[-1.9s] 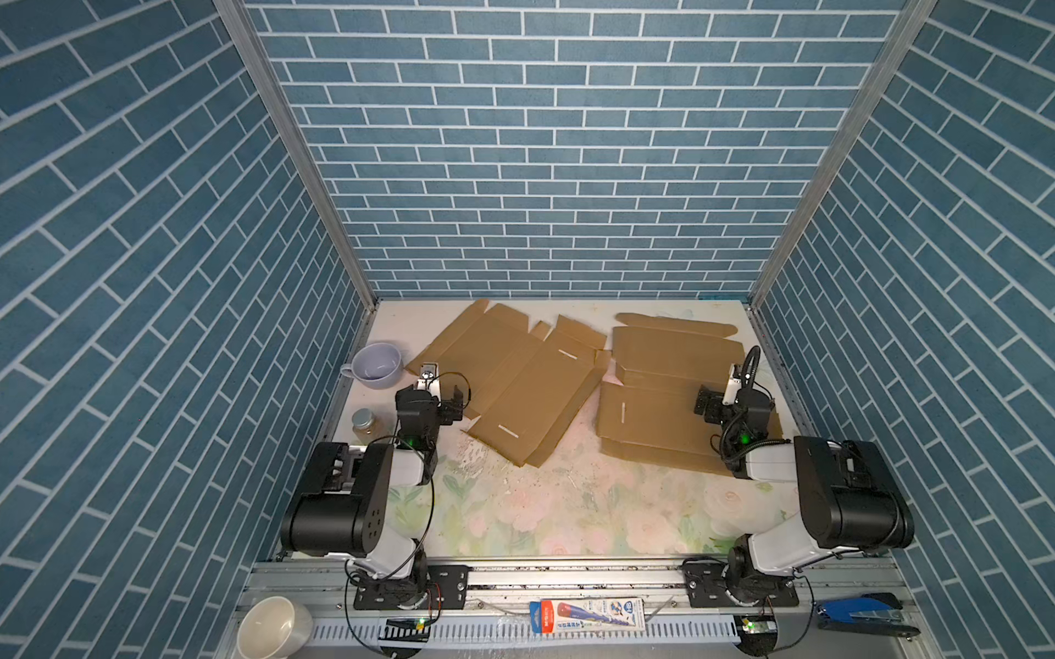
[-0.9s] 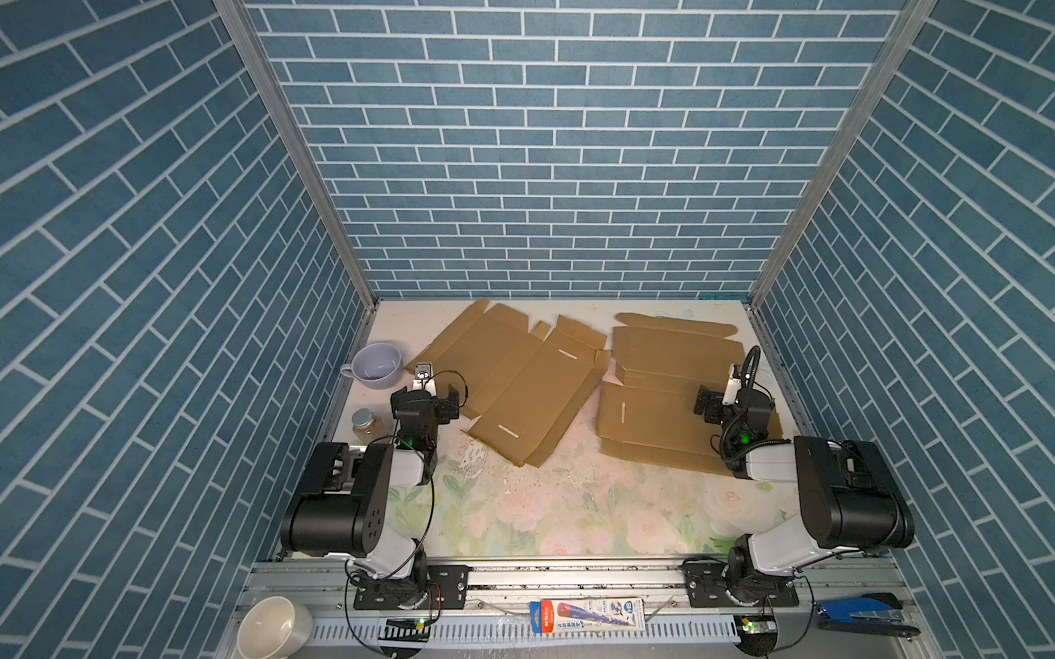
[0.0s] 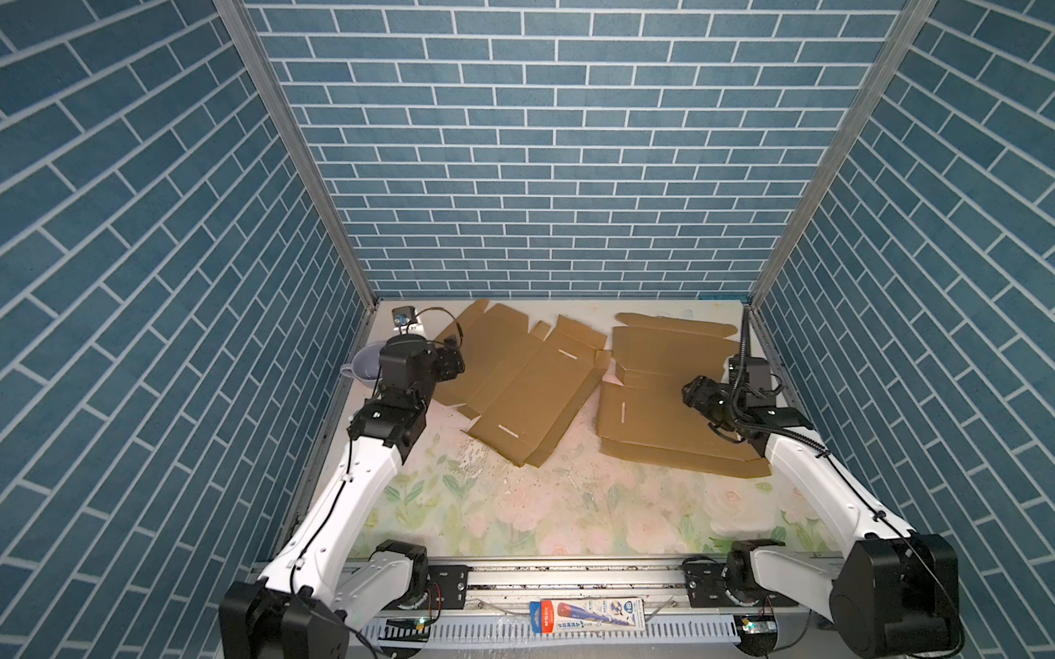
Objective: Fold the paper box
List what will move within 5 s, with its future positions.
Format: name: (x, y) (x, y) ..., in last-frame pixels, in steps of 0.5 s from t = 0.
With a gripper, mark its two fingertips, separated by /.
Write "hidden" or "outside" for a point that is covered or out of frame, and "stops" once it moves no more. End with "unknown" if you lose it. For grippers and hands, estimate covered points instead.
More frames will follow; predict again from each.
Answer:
brown cardboard box: (513, 379) (513, 379) (513, 379) (513, 379) (528, 387) (543, 394) (569, 409) (569, 395) (556, 395) (551, 404) (567, 407)
flat cardboard box blank: (681, 397) (681, 397) (689, 392) (725, 382) stops
robot's left gripper: (419, 345)/(455, 338) (504, 379)/(533, 381) (517, 381)/(545, 382) (520, 387)/(545, 388) (516, 393)/(538, 392) (515, 391)/(537, 390) (532, 373)/(554, 375) (537, 428)/(555, 428) (545, 424)/(559, 424) (491, 363)/(513, 358) (493, 316)/(519, 310)
robot's right gripper: (684, 389)/(707, 404) (597, 401)/(622, 412) (617, 415)/(624, 415) (593, 394)/(622, 402) (562, 405)/(576, 418) (568, 411)/(568, 411) (644, 392)/(644, 391) (626, 359)/(627, 359) (600, 356)/(601, 355) (600, 345)/(600, 345) (599, 339)/(600, 338)

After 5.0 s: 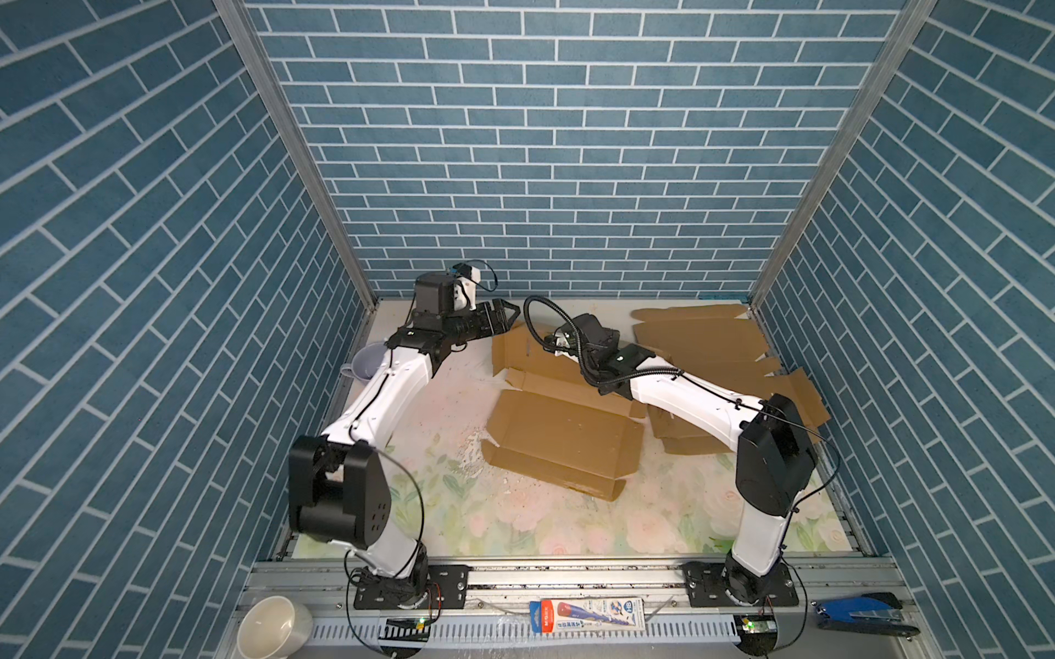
robot's left gripper: (493, 316)/(519, 310) (508, 321)/(533, 316) (521, 339)/(542, 334) (444, 316)/(463, 309) (482, 351)/(500, 347) (495, 375)/(516, 375) (501, 373)/(520, 375) (508, 368)/(521, 370) (511, 365)/(512, 365) (498, 369)/(501, 369) (495, 371)/(497, 371)
robot's right gripper: (599, 339)/(600, 338) (595, 338)/(596, 338) (592, 337)/(592, 336) (588, 343)/(588, 342) (589, 334)/(589, 334) (591, 337)/(591, 337) (590, 339)/(590, 338) (584, 346)/(584, 345) (586, 351)/(586, 350) (586, 365)/(602, 343) (638, 329)/(661, 333)

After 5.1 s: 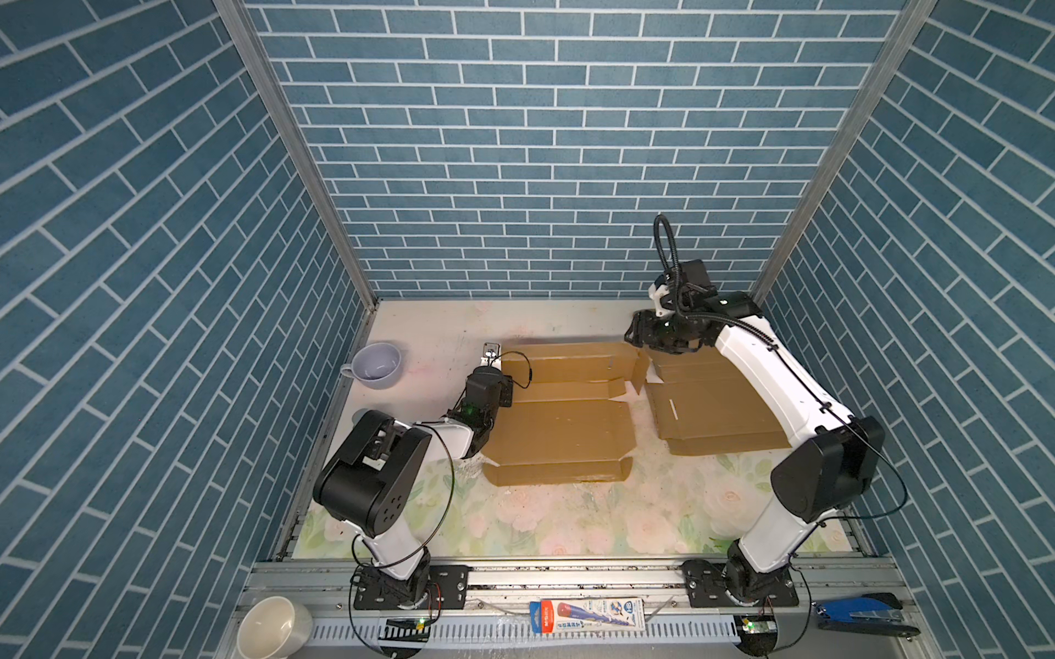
robot's right gripper: (627, 337)/(650, 342) (600, 352)/(611, 357) (652, 325)/(665, 333) (644, 342)/(653, 343) (622, 372)/(630, 371) (626, 379)/(635, 378) (636, 389)/(648, 388) (630, 421)/(630, 422) (614, 437)/(614, 437) (610, 412)/(611, 412) (646, 365)/(648, 365)

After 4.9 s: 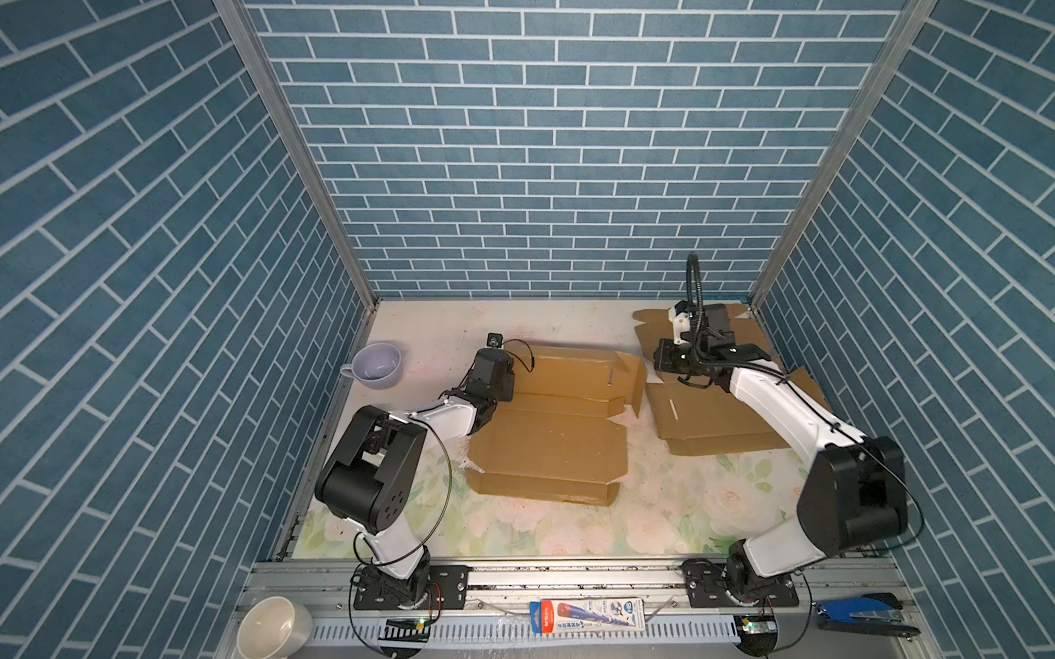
robot's right gripper: (654, 355)/(656, 355) (632, 380)/(634, 380) (610, 384)/(613, 384) (611, 401)/(618, 400) (601, 380)/(615, 377) (611, 366)/(612, 366) (612, 367)/(613, 367) (612, 367)/(613, 367) (611, 367)/(612, 367) (605, 366)/(614, 366) (609, 360)/(631, 358)

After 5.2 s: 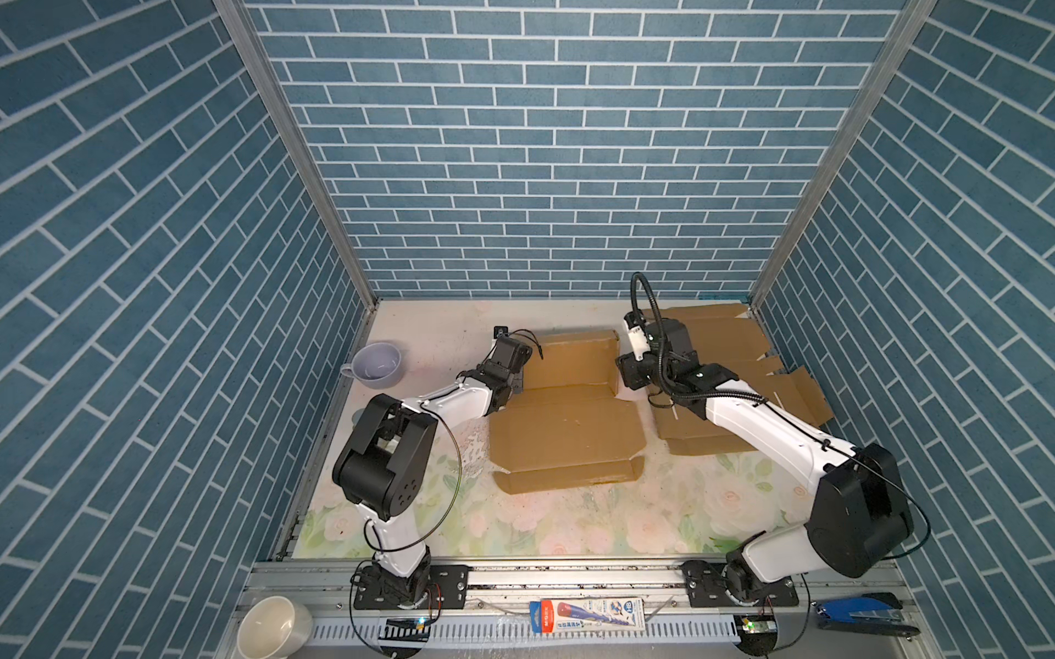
brown cardboard box: (565, 415) (552, 429) (546, 433) (543, 426) (552, 400) (560, 369) (539, 363) (539, 363) (534, 357) (532, 344) (537, 346)
robot's left gripper: (500, 372)/(501, 372) (499, 366)/(501, 367) (505, 375)/(507, 376) (507, 361)/(523, 367) (503, 332)/(521, 338) (479, 289)/(503, 294) (442, 318)/(471, 319) (416, 348)/(444, 342) (419, 364)/(443, 357) (420, 376)/(444, 367) (425, 366)/(450, 358)
robot's right gripper: (616, 362)/(640, 352) (592, 357)/(613, 340) (568, 368)/(581, 357) (576, 372)/(585, 367) (583, 382)/(589, 382) (605, 380)/(613, 387) (600, 377)/(618, 387) (579, 335)/(600, 327) (578, 352)/(587, 347) (597, 369)/(598, 368) (592, 377)/(606, 372)

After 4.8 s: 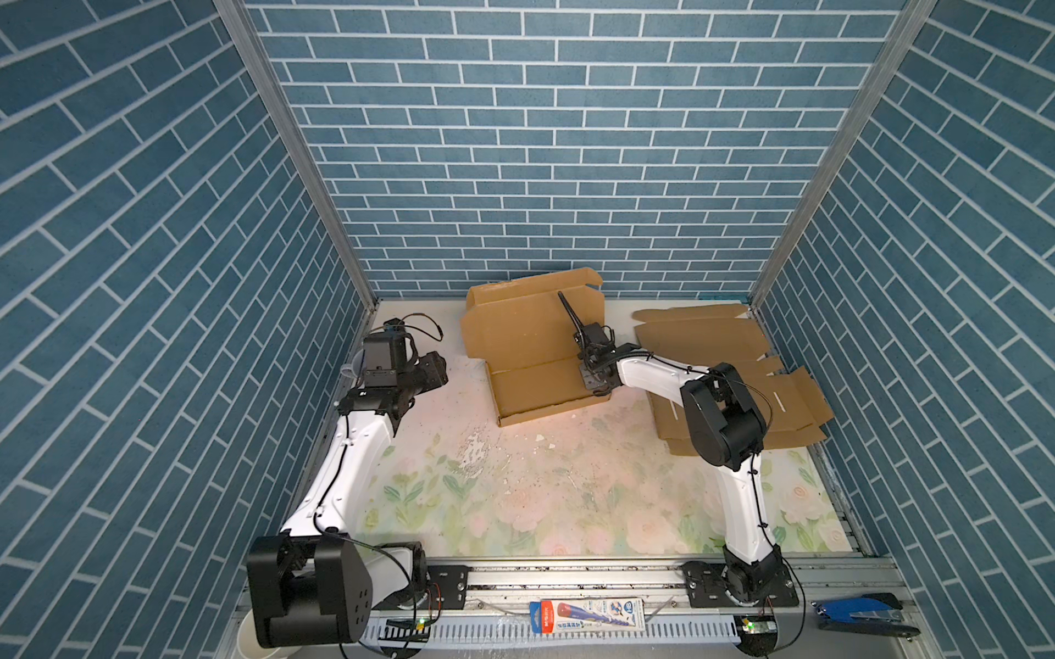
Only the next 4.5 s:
brown cardboard box: (537, 346) (537, 346) (537, 346) (537, 346) (536, 346) (543, 343) (552, 338) (552, 349) (553, 358) (554, 367)
robot's left gripper: (421, 369)/(444, 361) (437, 354)/(461, 349) (447, 332)/(467, 332) (457, 333)/(472, 335) (466, 337)/(472, 337) (479, 333)/(479, 334) (499, 326)/(500, 326) (500, 341)/(500, 341) (498, 355)/(499, 355) (498, 363)/(498, 363)
robot's right gripper: (596, 372)/(603, 370) (596, 345)/(618, 343) (606, 294)/(623, 287) (590, 314)/(600, 309) (590, 308)/(591, 308) (598, 313)/(598, 313) (603, 316)/(604, 316) (602, 327)/(603, 326) (604, 338)/(604, 338) (604, 343)/(605, 343)

